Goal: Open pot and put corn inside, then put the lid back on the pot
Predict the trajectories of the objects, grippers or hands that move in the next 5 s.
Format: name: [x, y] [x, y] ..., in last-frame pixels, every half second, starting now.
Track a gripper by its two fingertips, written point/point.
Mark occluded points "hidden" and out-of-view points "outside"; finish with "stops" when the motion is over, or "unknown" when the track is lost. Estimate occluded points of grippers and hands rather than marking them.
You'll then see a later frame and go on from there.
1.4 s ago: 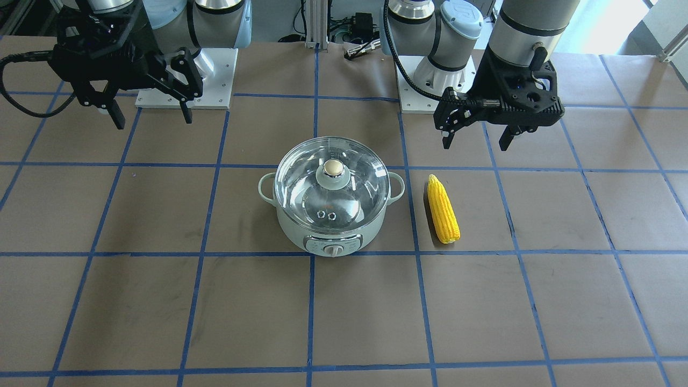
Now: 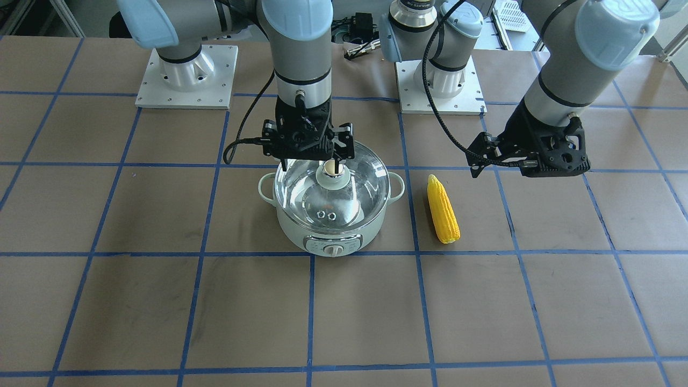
glass pot lid: [332, 182] [332, 182] [332, 182] [329, 183] [318, 186] [249, 181] [166, 175] [107, 171] [98, 171] stops
yellow corn cob: [443, 209] [443, 209] [443, 209] [443, 209] [443, 209] [444, 204] [456, 190] [477, 171] [427, 165] [370, 163] [348, 177]
robot's left gripper: [520, 171]/[475, 174] [499, 185]/[459, 186] [477, 201]/[441, 201] [468, 213]/[434, 214] [463, 223]/[432, 225] [457, 220]/[435, 221] [462, 198]/[446, 200] [494, 181]/[479, 183] [437, 168]/[420, 168] [378, 175]/[362, 173] [354, 187]/[339, 185]
robot's right gripper: [333, 172]/[285, 169] [351, 180]/[308, 175] [349, 179]/[308, 173] [347, 178]/[325, 176] [344, 177]/[320, 176] [266, 167]/[237, 165] [155, 157]/[123, 157] [108, 155]/[75, 155] stops

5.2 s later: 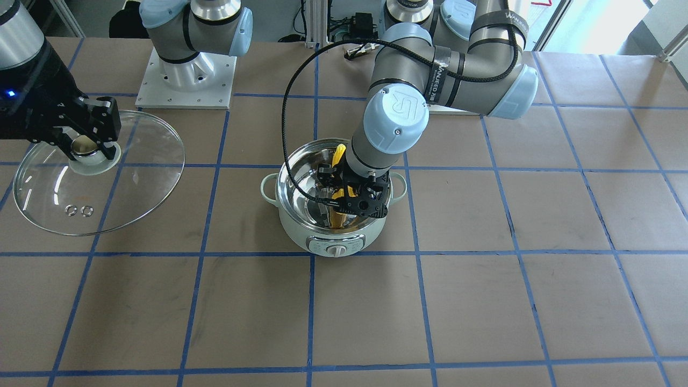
glass pot lid: [98, 171] [100, 171] [101, 171] [134, 172] [194, 173] [255, 177] [316, 182] [330, 182] stops
yellow corn cob: [341, 182] [339, 188] [337, 194] [337, 198] stops
robot's left gripper: [351, 193]/[336, 191] [348, 197]/[333, 196] [360, 193]/[321, 190] [388, 199]/[343, 198] [439, 205]/[390, 206] [470, 204]/[418, 204] [482, 199]/[428, 195] [496, 202]/[442, 199] [507, 188]/[455, 188] [497, 179]/[449, 181] [509, 180]/[460, 185]
robot's right gripper: [109, 155]/[75, 155] [109, 154]/[76, 155] [111, 155]/[78, 155] [116, 154]/[83, 153] [193, 157]/[163, 156] [288, 176]/[261, 174] [334, 176]/[310, 174] [344, 173]/[321, 171] [345, 171]/[322, 168] [343, 172]/[321, 169] [351, 173]/[316, 168]

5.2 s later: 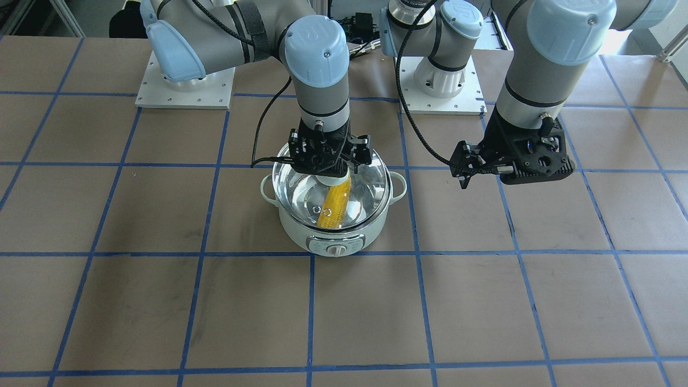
robot's left gripper: [514, 179]/[465, 185] [508, 178]/[459, 184] [496, 176]/[448, 180] [500, 176]/[451, 181] stops
robot's right gripper: [354, 172]/[312, 167] [354, 173]/[314, 168] [347, 174]/[324, 171] [346, 174]/[324, 172] [350, 175]/[321, 171] [347, 175]/[325, 172] [353, 173]/[329, 170] [351, 175]/[319, 172] [276, 171]/[237, 172] [203, 149]/[157, 151] [192, 142]/[131, 144]

